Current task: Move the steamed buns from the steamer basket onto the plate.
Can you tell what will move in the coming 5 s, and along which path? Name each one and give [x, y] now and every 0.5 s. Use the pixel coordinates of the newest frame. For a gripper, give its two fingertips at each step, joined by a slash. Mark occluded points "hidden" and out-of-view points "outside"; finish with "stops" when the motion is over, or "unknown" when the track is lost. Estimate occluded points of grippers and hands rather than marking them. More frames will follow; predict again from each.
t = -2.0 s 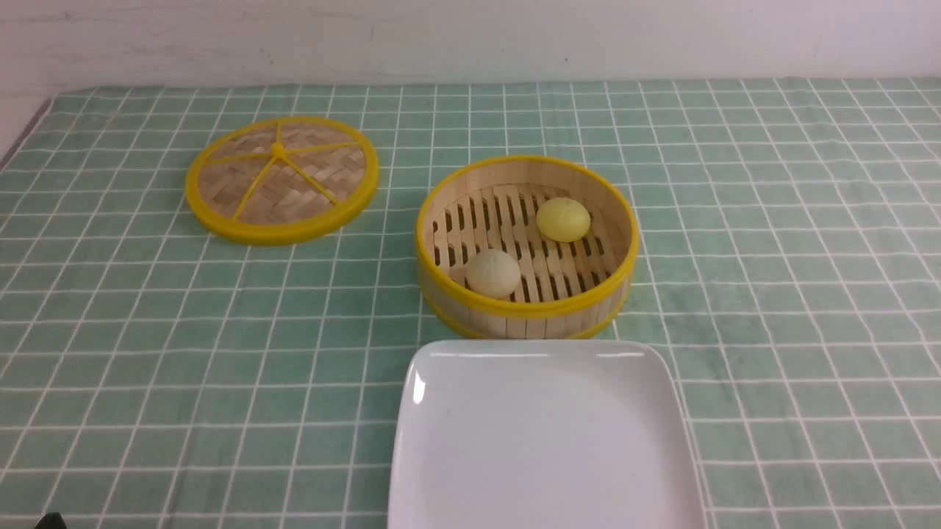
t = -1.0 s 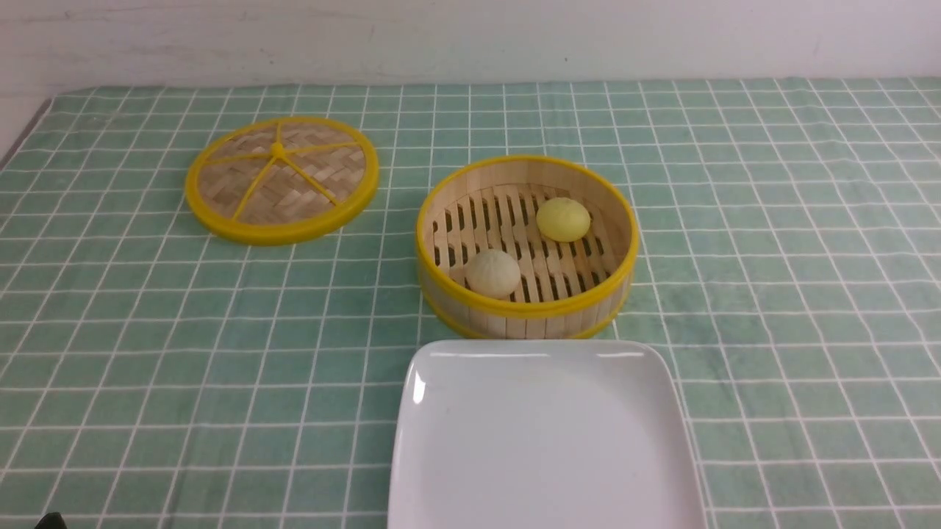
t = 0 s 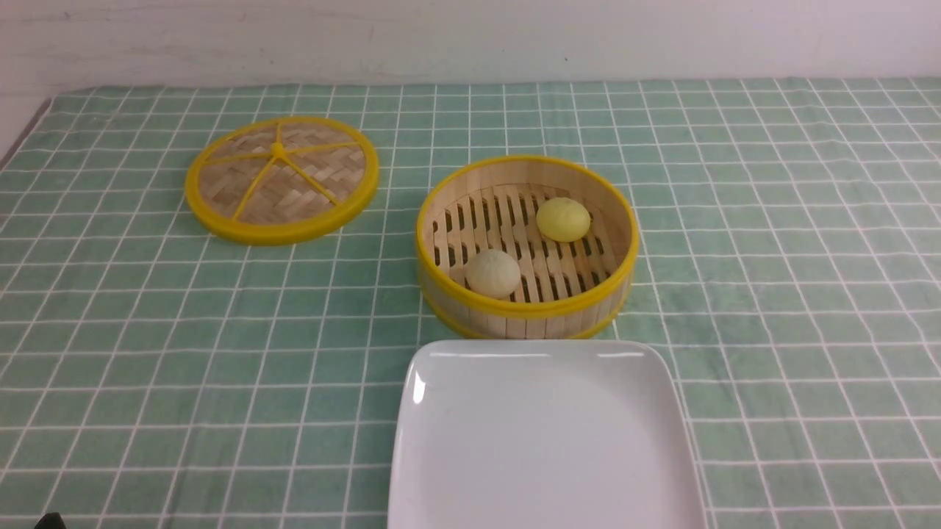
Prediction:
robot's left gripper: outside outside outside outside outside outside outside outside/[38, 498] outside outside outside
robot's right gripper: outside outside outside outside outside outside outside outside outside outside [884, 259]/[906, 246]

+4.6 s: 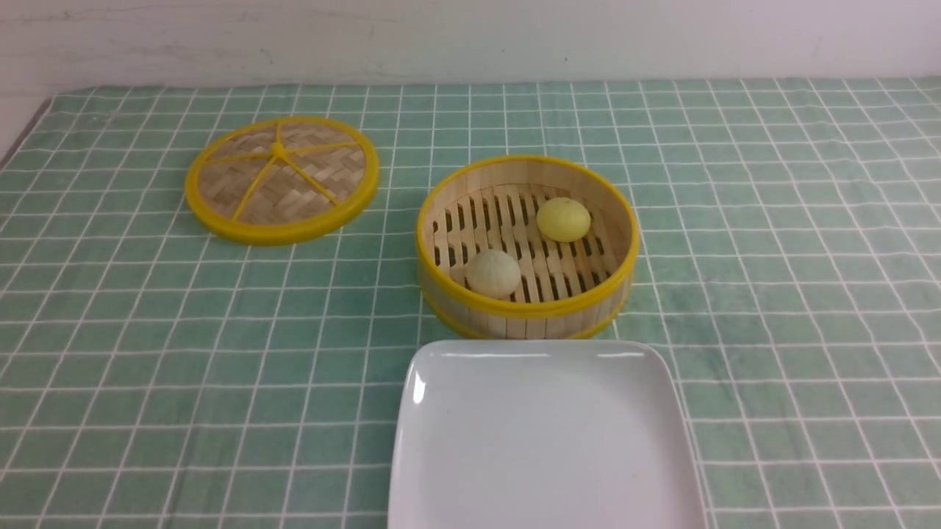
yellow steamed bun: [563, 219] [563, 219] [563, 219] [563, 219] [563, 219] [563, 219] [564, 219] [565, 213] hidden hidden [635, 291]
robot's left gripper: outside outside outside/[21, 379] [81, 323]/[134, 319] [190, 326]/[239, 330] [202, 334]/[250, 340] [213, 347]/[261, 353] [213, 346]/[260, 353] [201, 334]/[250, 339] stops
robot's right gripper: outside [875, 263]/[896, 250] [869, 239]/[888, 224] [846, 106]/[859, 97] [709, 122]/[725, 108] [593, 187]/[613, 168] [564, 217]/[583, 197] [558, 217]/[567, 209] [570, 23]/[570, 22] outside [646, 346]/[647, 346]

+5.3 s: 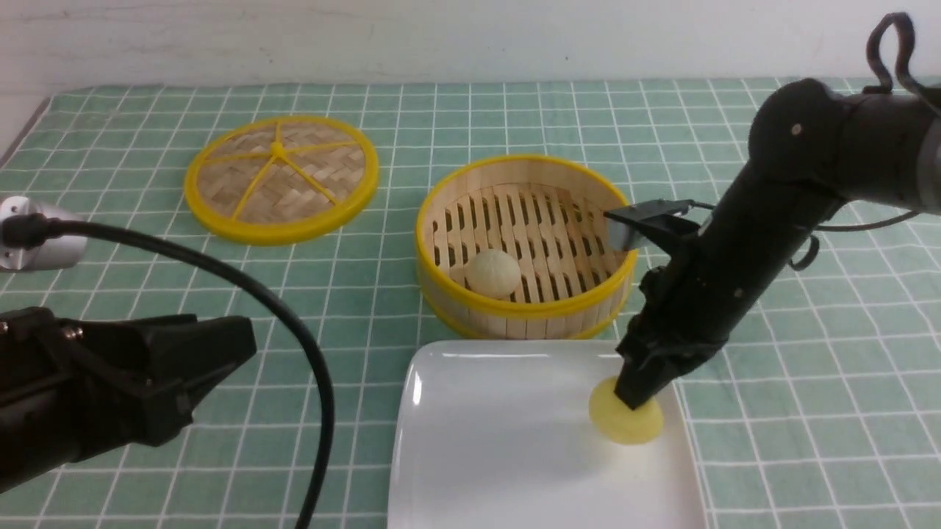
yellow steamed bun: [626, 410] [624, 421] [622, 430] stops
robot's left gripper: [198, 330]/[247, 335] [198, 330]/[247, 335] [198, 330]/[247, 335] [199, 331]/[248, 335] [243, 257]/[285, 261] [339, 200]/[374, 206] [413, 201]/[449, 204] [409, 202]/[437, 205] [479, 230]/[508, 242] [475, 249]/[503, 261] [489, 261]/[492, 262]
robot's right gripper: [624, 398]/[624, 398] [613, 413]/[627, 401] [546, 288]/[580, 264] [631, 45]/[679, 10] outside outside outside outside outside outside outside

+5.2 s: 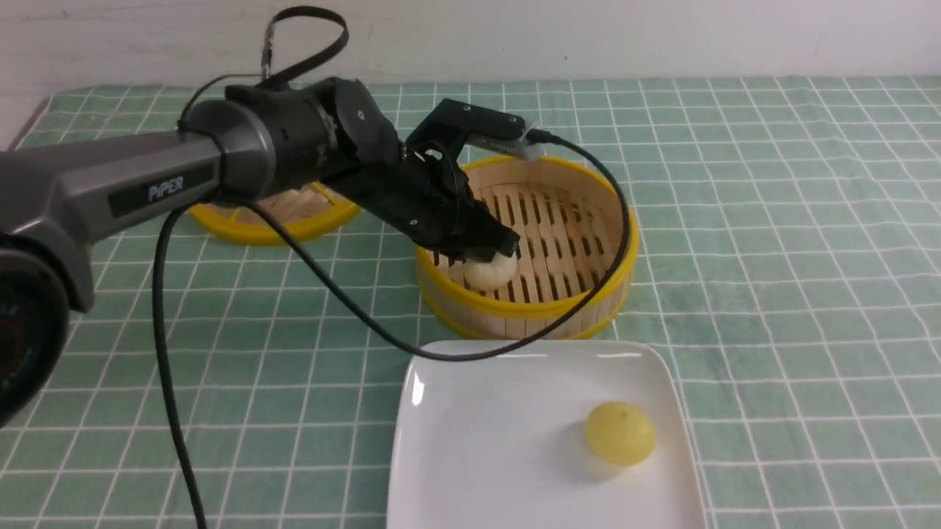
white steamed bun: [490, 266] [435, 172] [443, 328] [457, 414] [465, 421] [461, 426] stops
robot's left gripper: [490, 246]/[493, 247] [432, 151]/[435, 152] [435, 334]/[438, 335] [463, 397]/[466, 398] [474, 399]/[492, 404] [482, 316]/[528, 331] outside outside outside outside outside

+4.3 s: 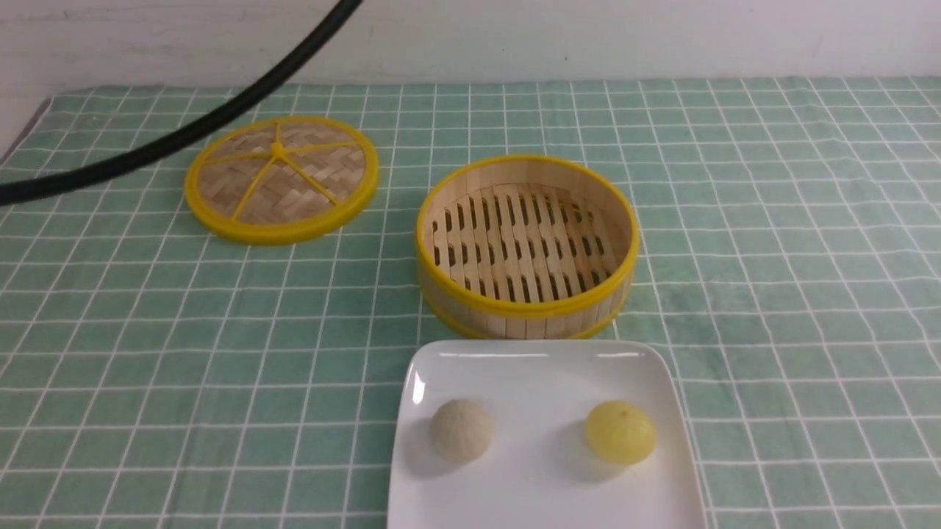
robot's left gripper: outside outside outside outside outside outside outside [73, 126]/[144, 137] outside/[44, 435] outside/[33, 506] outside

